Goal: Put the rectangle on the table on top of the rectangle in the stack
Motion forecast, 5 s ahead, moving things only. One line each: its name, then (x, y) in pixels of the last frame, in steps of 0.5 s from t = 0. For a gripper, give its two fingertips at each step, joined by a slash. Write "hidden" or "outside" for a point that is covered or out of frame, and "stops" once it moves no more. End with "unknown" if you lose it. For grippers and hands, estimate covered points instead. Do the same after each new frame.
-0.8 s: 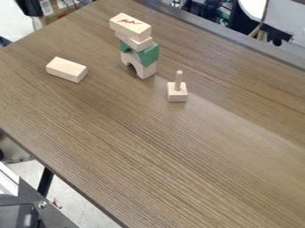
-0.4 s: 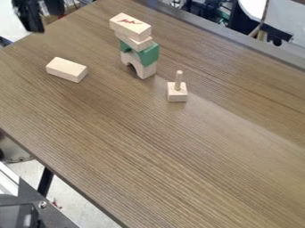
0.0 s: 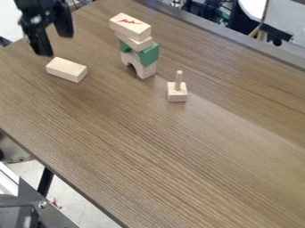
plain wooden rectangular block: (67, 69) (67, 69) (67, 69) (70, 66) hidden hidden hidden hidden (132, 0) stops
black robot gripper: (46, 55)/(66, 37) (53, 64)/(72, 46) (60, 73)/(77, 55) (64, 72)/(76, 58) outside outside outside outside (122, 4)/(135, 0) stops

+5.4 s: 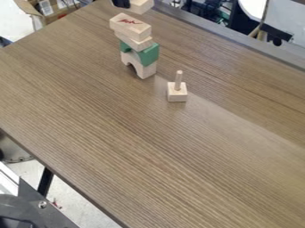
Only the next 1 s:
plain wooden rectangular block: (133, 2) (133, 5) (133, 14)

